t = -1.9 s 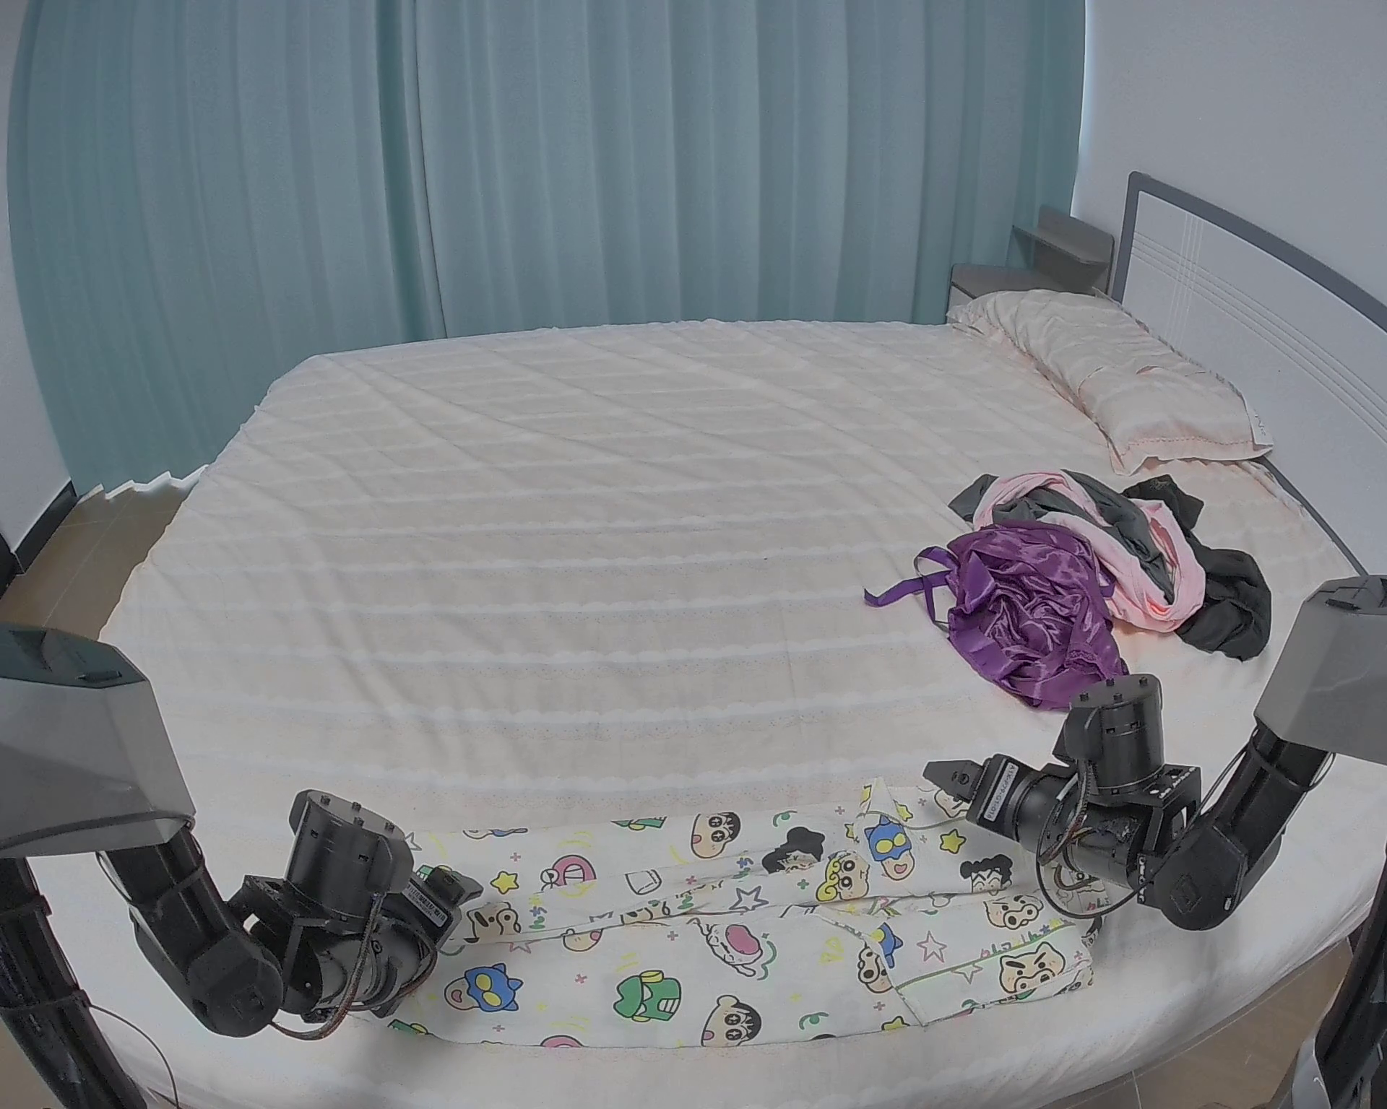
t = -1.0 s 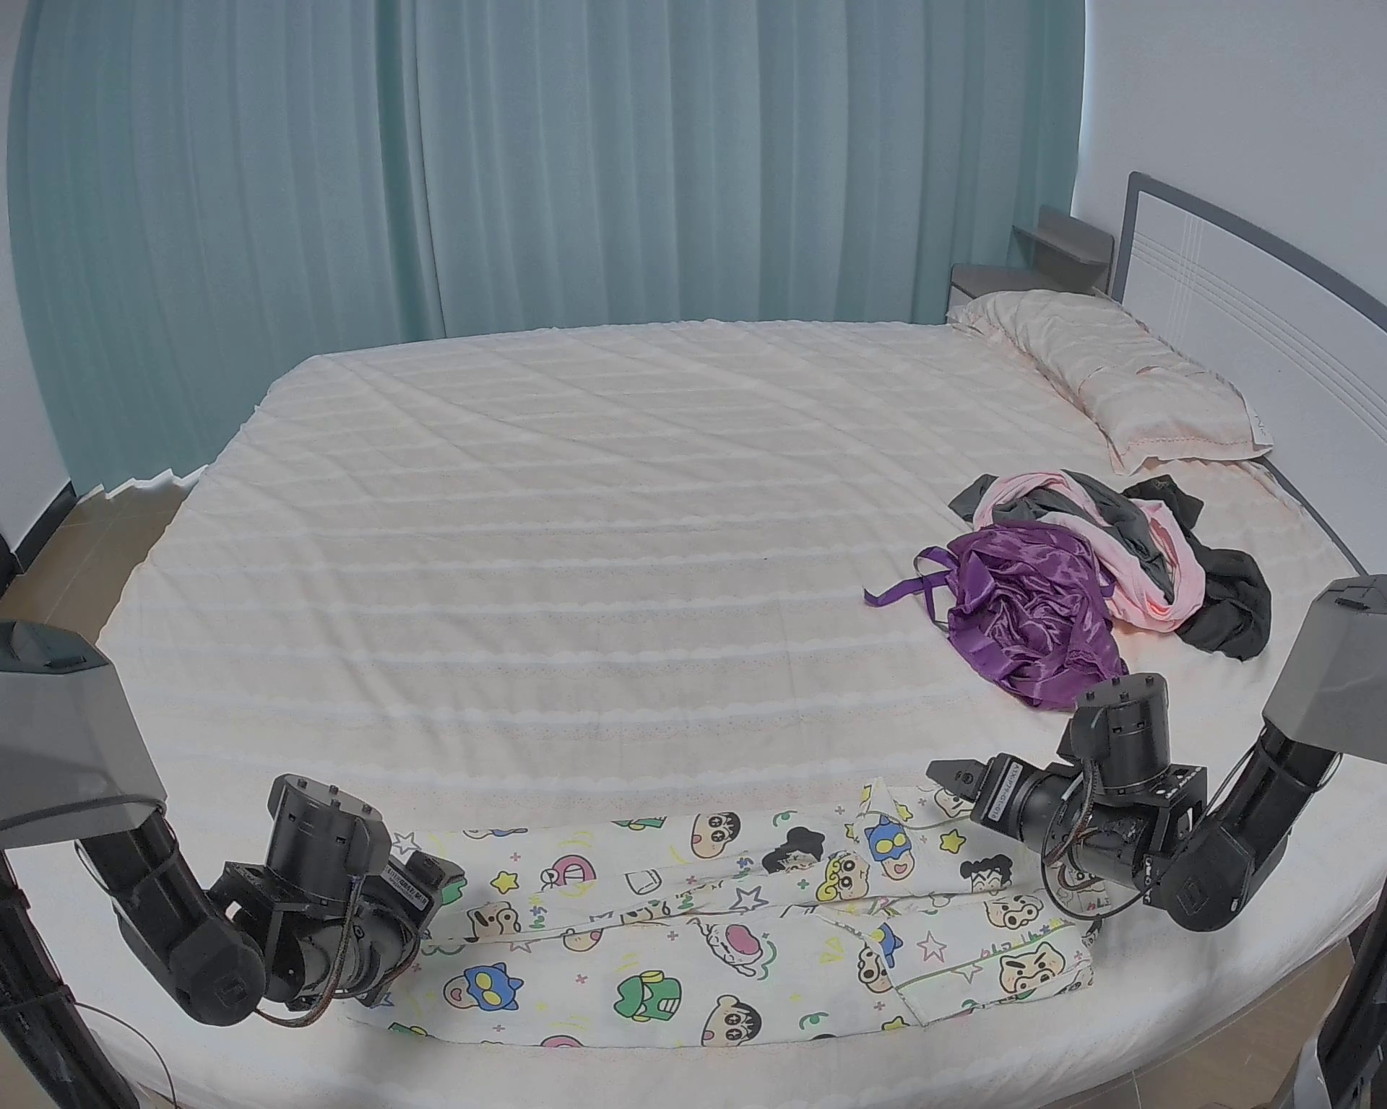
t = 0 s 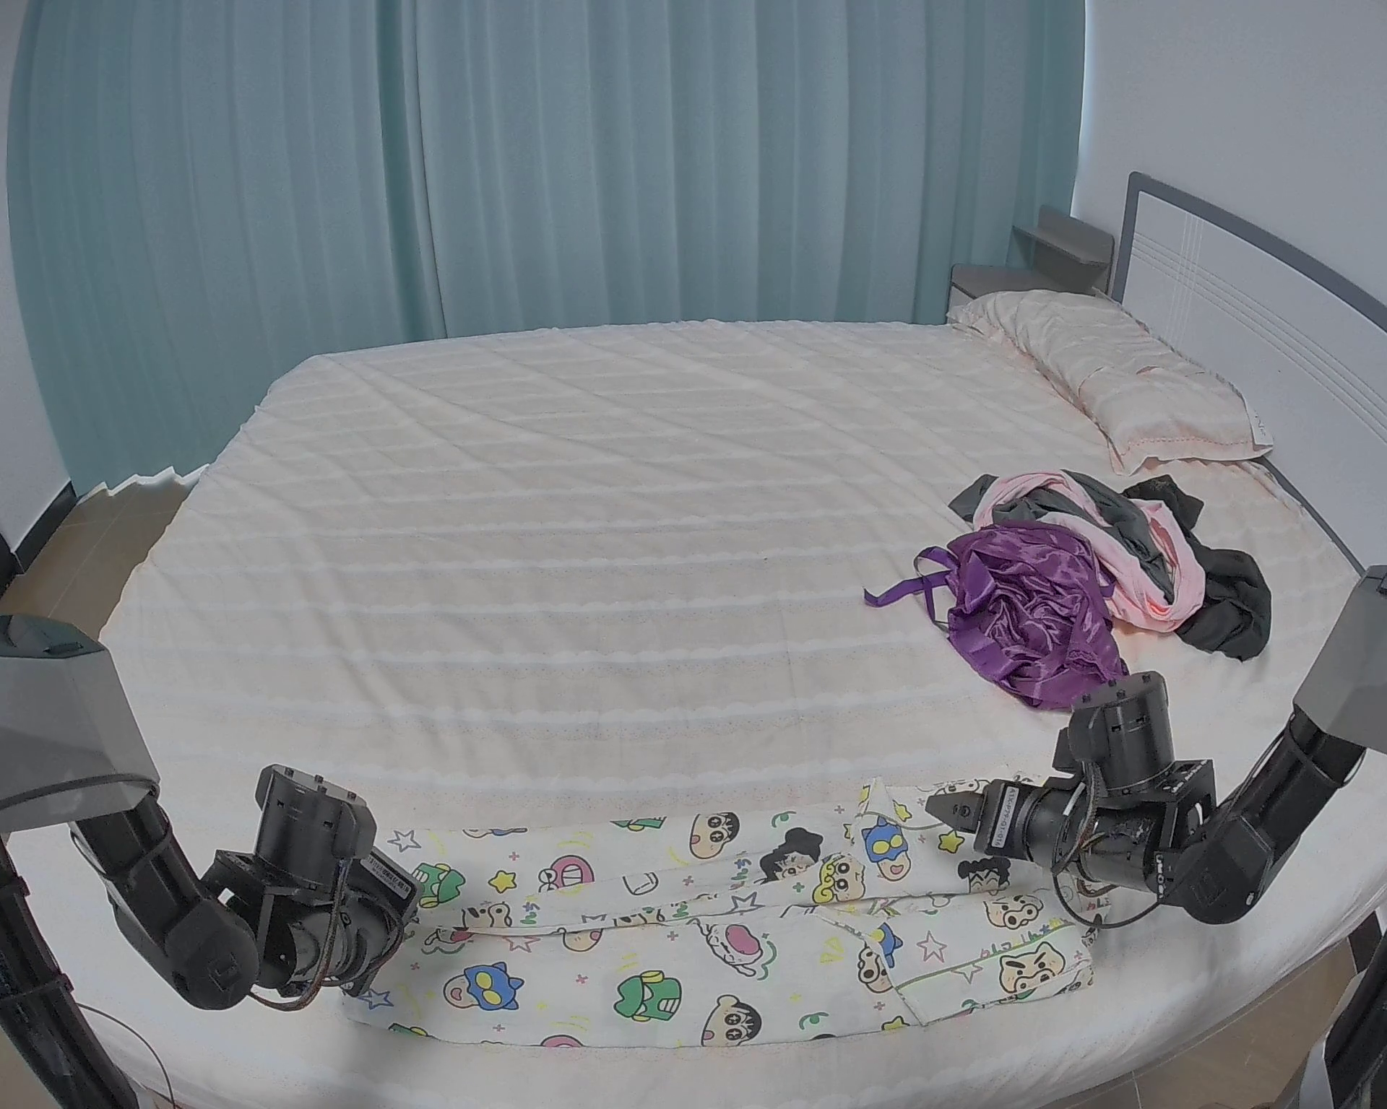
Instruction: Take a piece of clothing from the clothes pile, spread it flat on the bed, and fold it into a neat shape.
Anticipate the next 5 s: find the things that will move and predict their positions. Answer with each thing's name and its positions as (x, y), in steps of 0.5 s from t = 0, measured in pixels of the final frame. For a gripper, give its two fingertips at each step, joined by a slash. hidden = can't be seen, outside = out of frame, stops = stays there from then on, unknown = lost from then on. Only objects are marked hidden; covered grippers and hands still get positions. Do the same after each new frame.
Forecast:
white cartoon-print garment: (728, 921) (726, 921) (707, 908) (704, 904) (706, 905) (717, 913) stops
robot's left gripper: (408, 914)/(411, 910) (419, 855)/(422, 850) (415, 759)/(419, 754) (424, 720)/(428, 716) (416, 770)/(420, 765) (399, 846)/(404, 842) (402, 888)/(406, 884) (346, 944)/(424, 887) (357, 903)/(422, 827) (372, 907)/(431, 825) (364, 904)/(420, 821)
robot's right gripper: (934, 801)/(1025, 818) (909, 828)/(1000, 840) (904, 832)/(992, 846) (903, 832)/(991, 848) (903, 832)/(991, 848) (904, 834)/(992, 850) (905, 835)/(992, 851) (906, 833)/(994, 849) (970, 804)/(1051, 835) (989, 821)/(1065, 854) (1018, 852)/(1025, 855)

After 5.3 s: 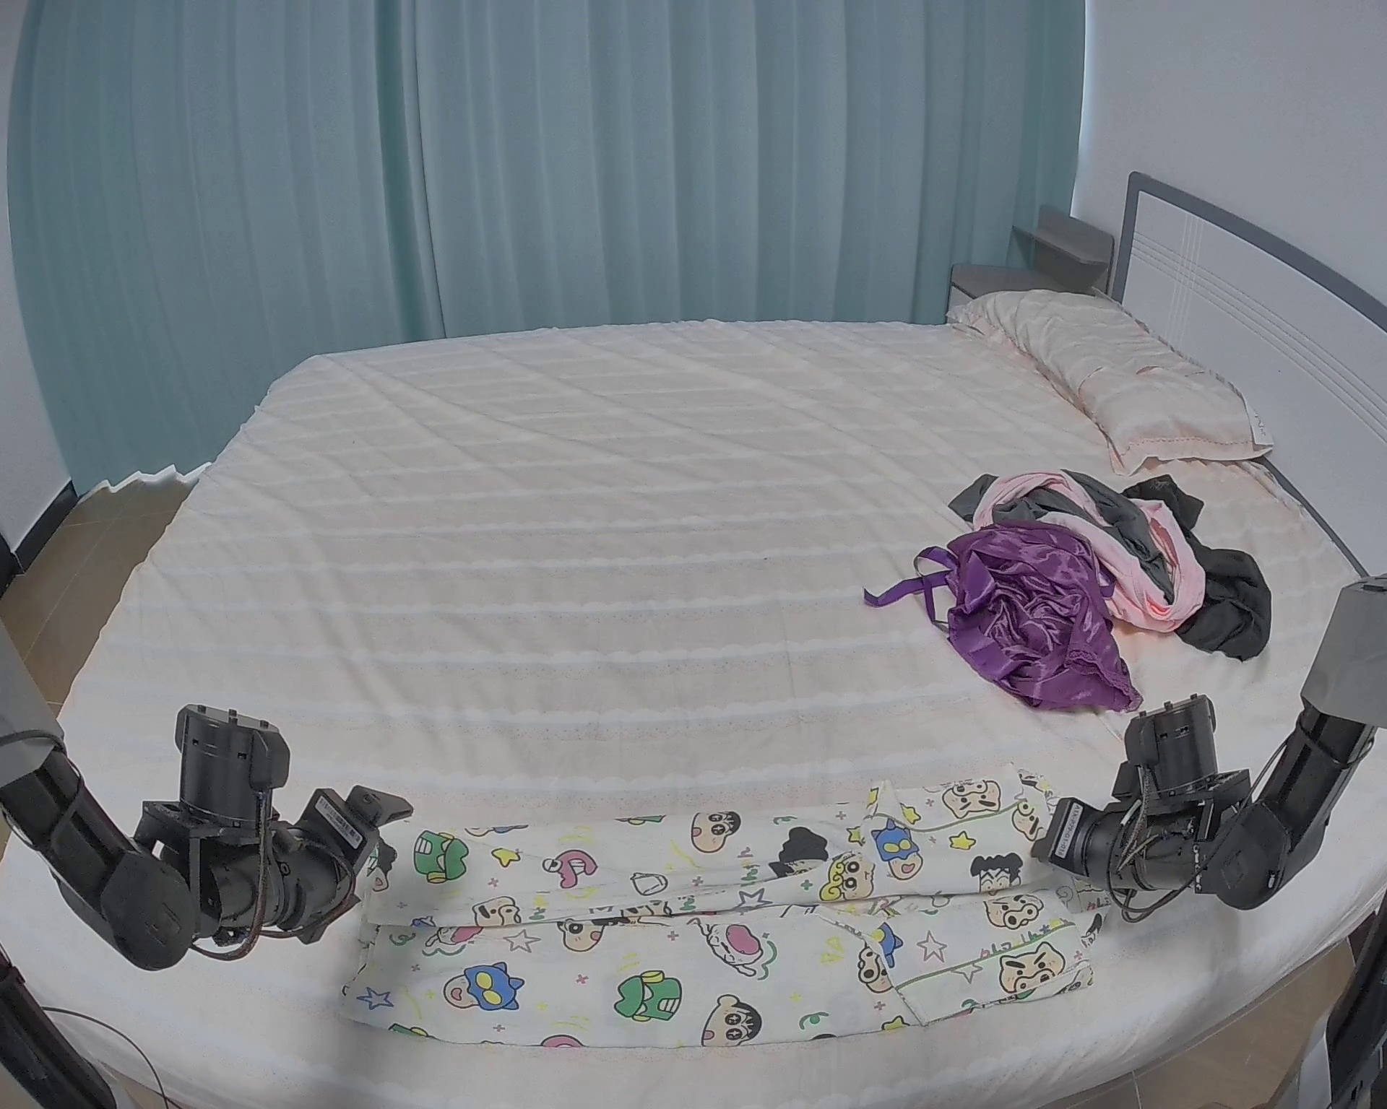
robot's left gripper: (353, 897)/(407, 812) (333, 861)/(380, 776) (368, 870)/(423, 796) (386, 858)/(437, 799) (384, 813)/(387, 809) (375, 781)/(378, 776) (374, 794)/(382, 782) (333, 832)/(387, 766) (330, 876)/(406, 861) (380, 889)/(461, 885) (415, 903)/(432, 903)
robot's right gripper: (1037, 846)/(1041, 848) (1048, 864)/(1054, 866) (1005, 856)/(1078, 889) (1003, 862)/(1076, 894) (1000, 864)/(1074, 895) (998, 865)/(1072, 896) (998, 866)/(1072, 897) (1002, 861)/(1076, 892) (1006, 863)/(1078, 893) (1001, 875)/(1075, 902) (1002, 874)/(1076, 903)

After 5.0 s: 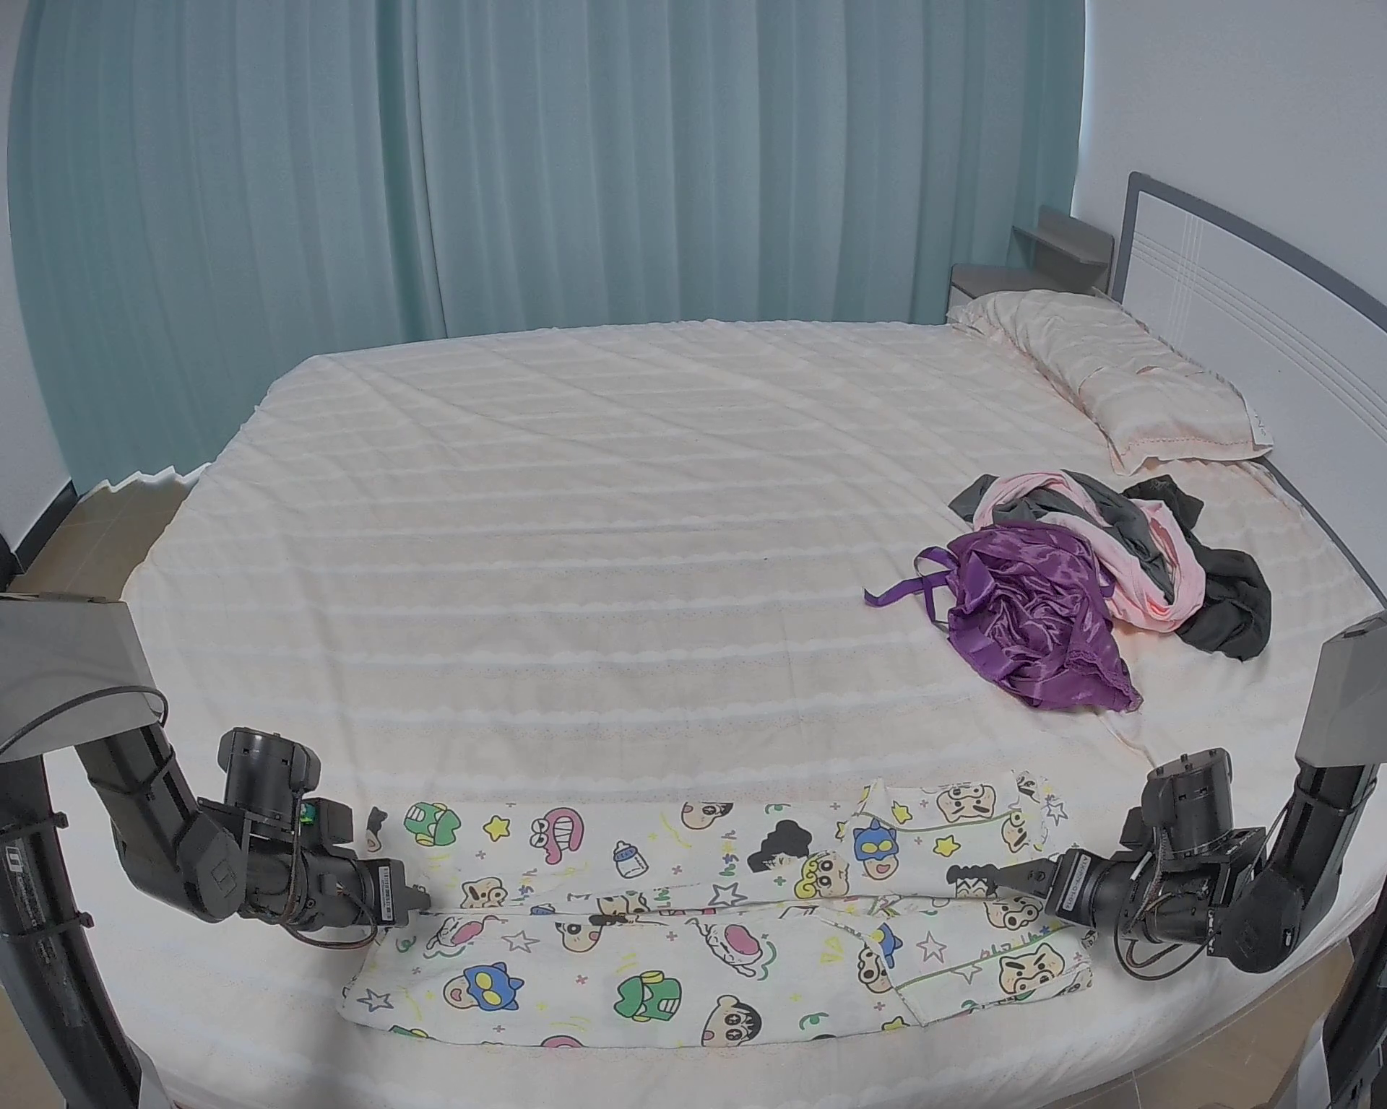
white cartoon-print garment: (717, 912) (711, 912) (699, 910) (687, 907) (683, 906) (687, 908) (687, 908) (682, 908) (649, 909) (599, 908) (594, 908)
robot's left gripper: (415, 903)/(432, 903) (402, 890)/(409, 890) (378, 877)/(385, 877) (357, 866)/(364, 866) (335, 859)/(380, 858) (327, 876)/(411, 875) (362, 889)/(379, 888) (356, 891)/(362, 891) (305, 857)/(312, 857) (234, 830)/(239, 829) (307, 818)/(314, 818)

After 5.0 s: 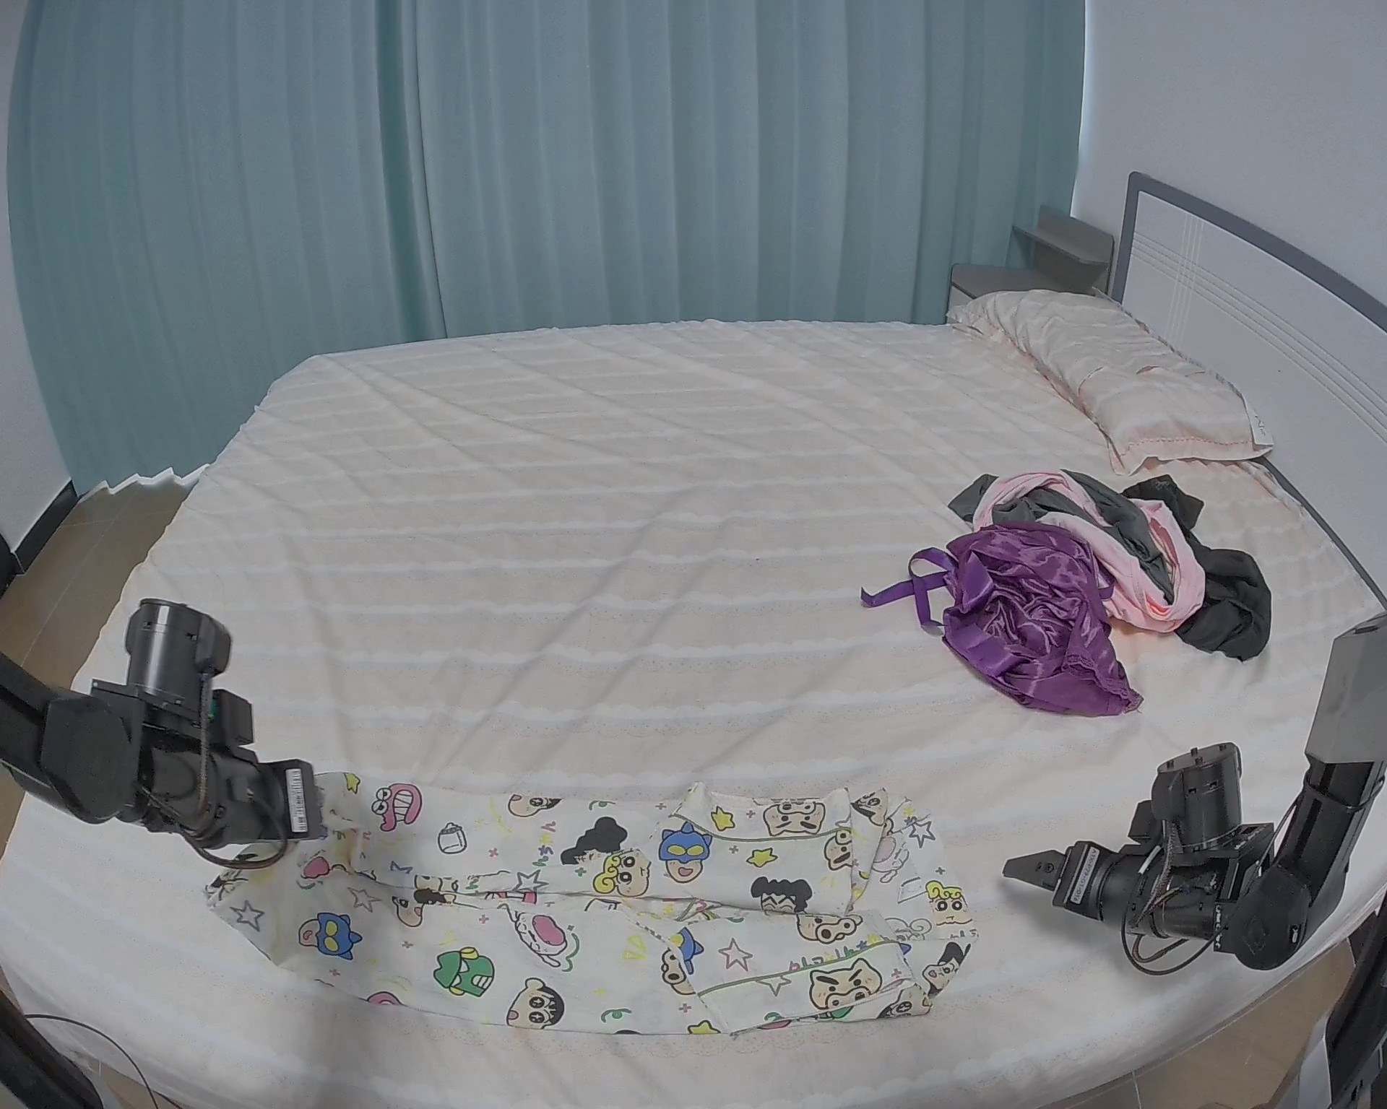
white cartoon-print garment: (594, 908) (698, 910) (741, 908) (765, 903) (756, 912) (756, 909) (756, 890) (754, 856) (786, 860) (817, 864) (819, 863)
robot's left gripper: (307, 818)/(314, 818) (559, 786)/(569, 785) (775, 779)/(787, 778) (846, 755)/(873, 751) (757, 751)/(918, 721) (549, 859)/(681, 811) (432, 945)/(513, 870) (444, 955)/(514, 876) (438, 976)/(505, 900) stops
robot's right gripper: (1010, 866)/(1082, 896) (1011, 864)/(1084, 894) (1011, 859)/(1083, 889) (1012, 856)/(1084, 886) (1011, 858)/(1083, 888) (1011, 861)/(1084, 890) (1010, 860)/(1082, 889) (983, 829)/(1046, 877) (888, 774)/(958, 824) (780, 803)/(868, 842) (825, 764)/(913, 794)

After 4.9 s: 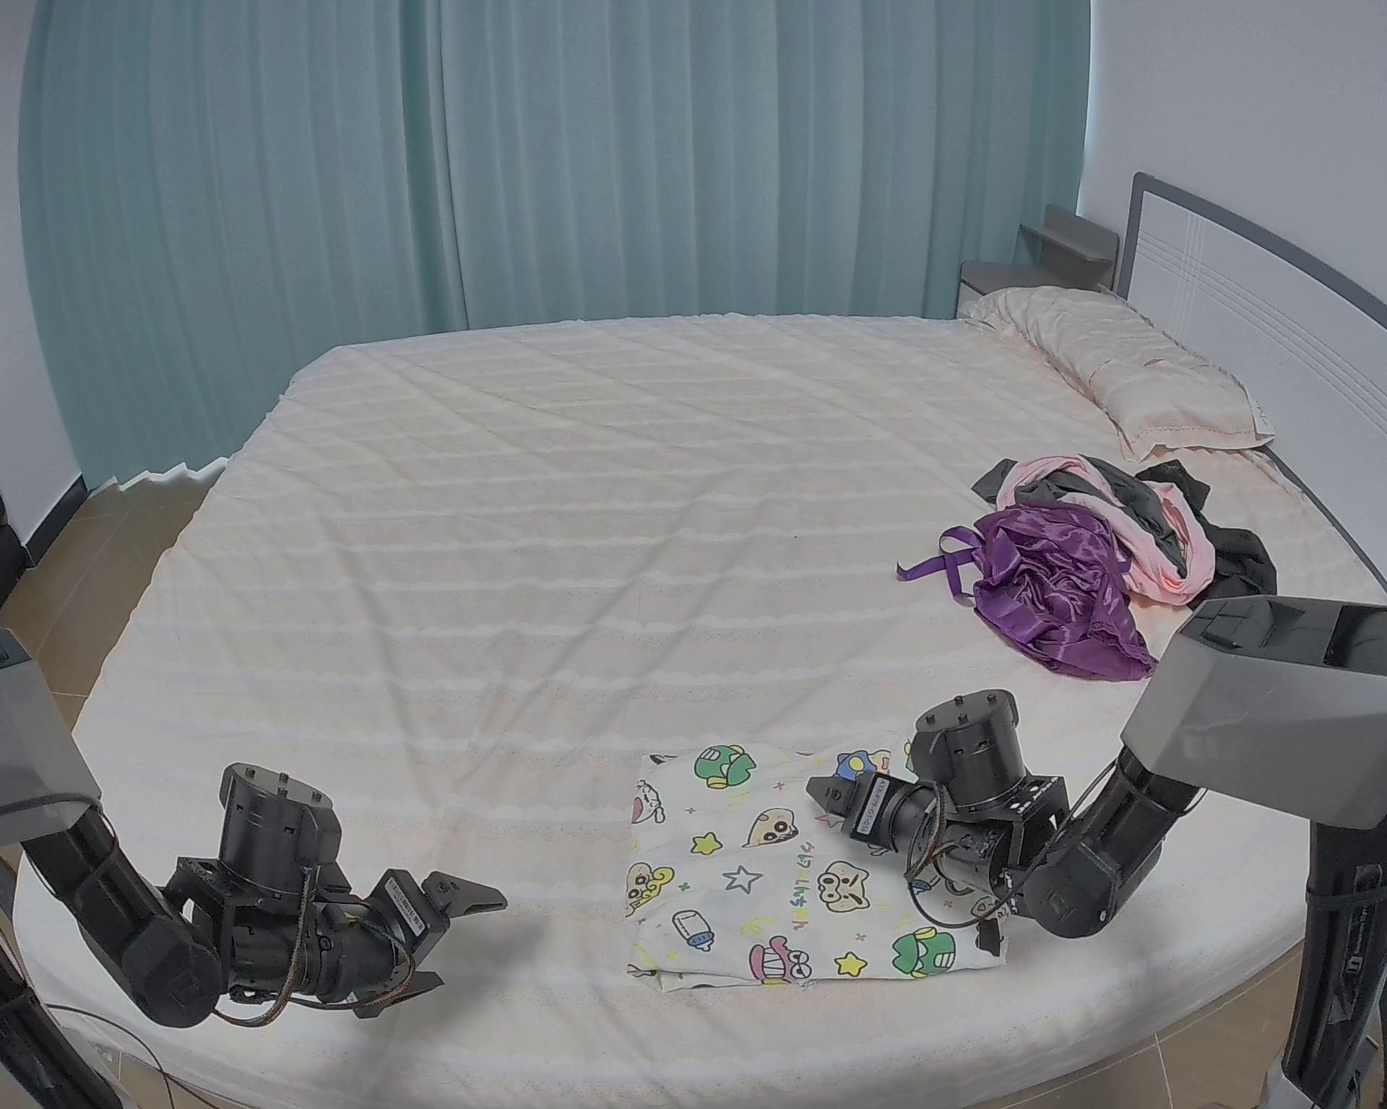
robot's right gripper: (817, 783)/(906, 813) (892, 714)/(970, 753) (936, 741)/(1010, 783) (936, 886)/(1015, 912) (966, 904)/(982, 908) (1006, 913)/(1011, 914) (1008, 905)/(1045, 915) (962, 760)/(1037, 797) (914, 706)/(986, 745) (922, 705)/(992, 744) (957, 718)/(961, 721)

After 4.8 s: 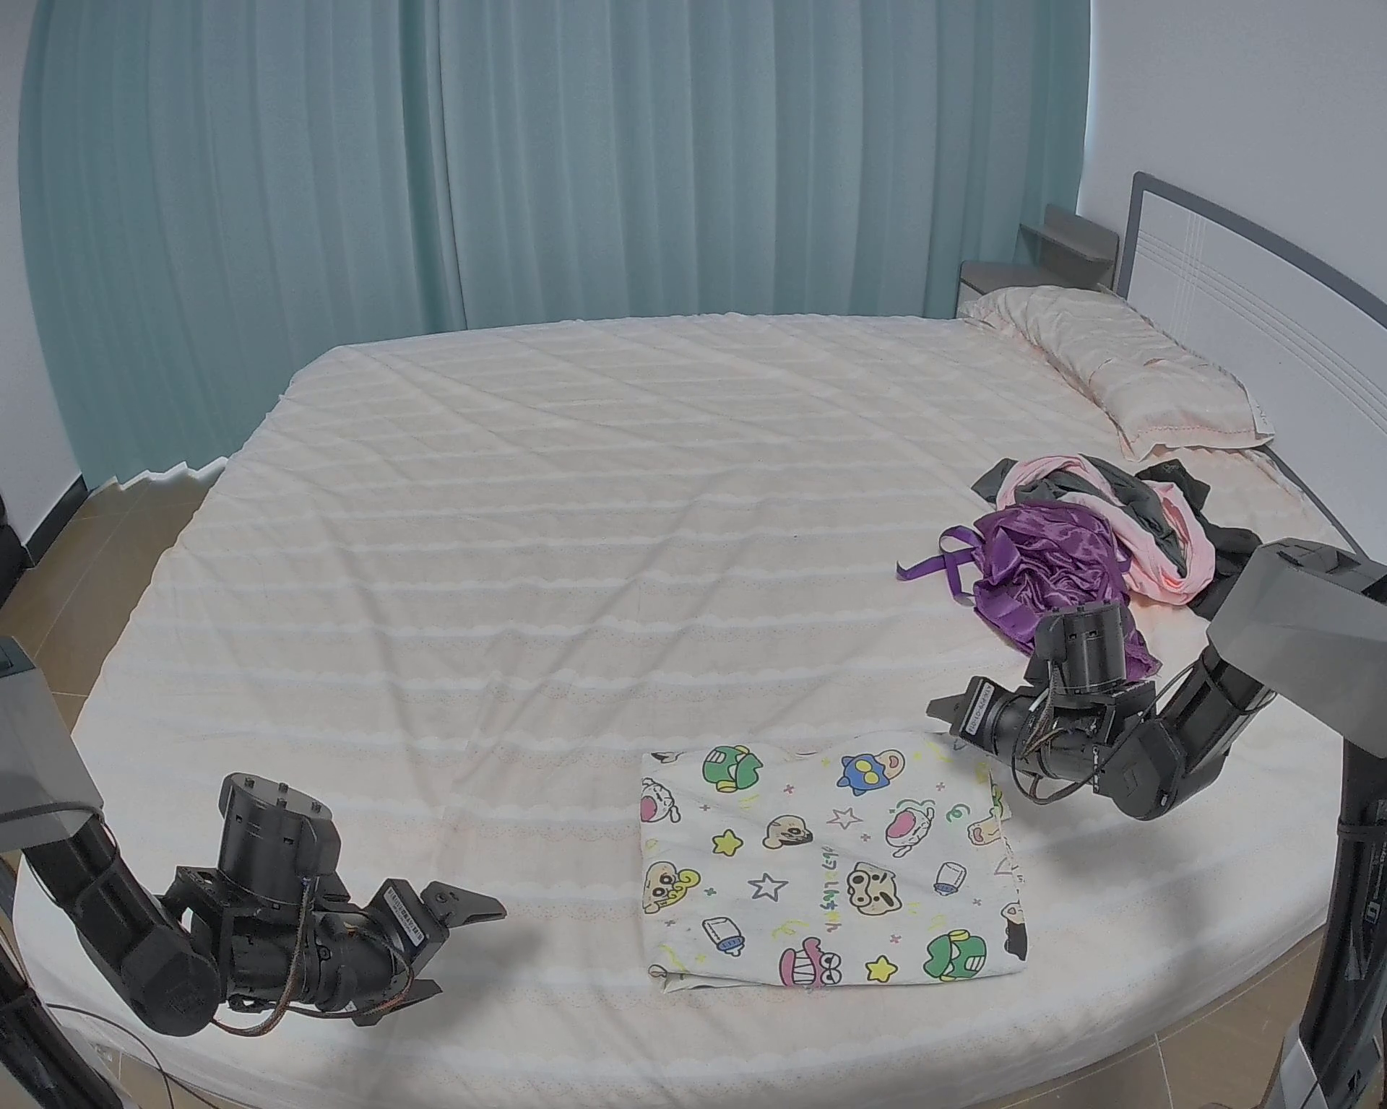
white cartoon-print garment: (830, 862) (832, 860) (833, 859) (834, 858) (810, 861) (752, 868) (715, 877) stops
robot's left gripper: (436, 985)/(500, 911) (436, 985)/(500, 911) (436, 985)/(500, 911) (436, 985)/(500, 911) (436, 979)/(499, 904) (435, 979)/(499, 904) (456, 891)/(526, 820) (513, 880)/(600, 830) (521, 880)/(607, 832) (527, 878)/(613, 828) (566, 861)/(584, 850)
robot's right gripper: (933, 707)/(973, 729) (976, 708)/(979, 710) (989, 708)/(992, 710) (968, 697)/(1022, 733) (977, 752)/(1047, 794) (963, 787)/(1035, 824) (912, 824)/(990, 853) (856, 842)/(936, 868) (832, 835)/(911, 858) (811, 844)/(891, 865) (839, 858)/(845, 860)

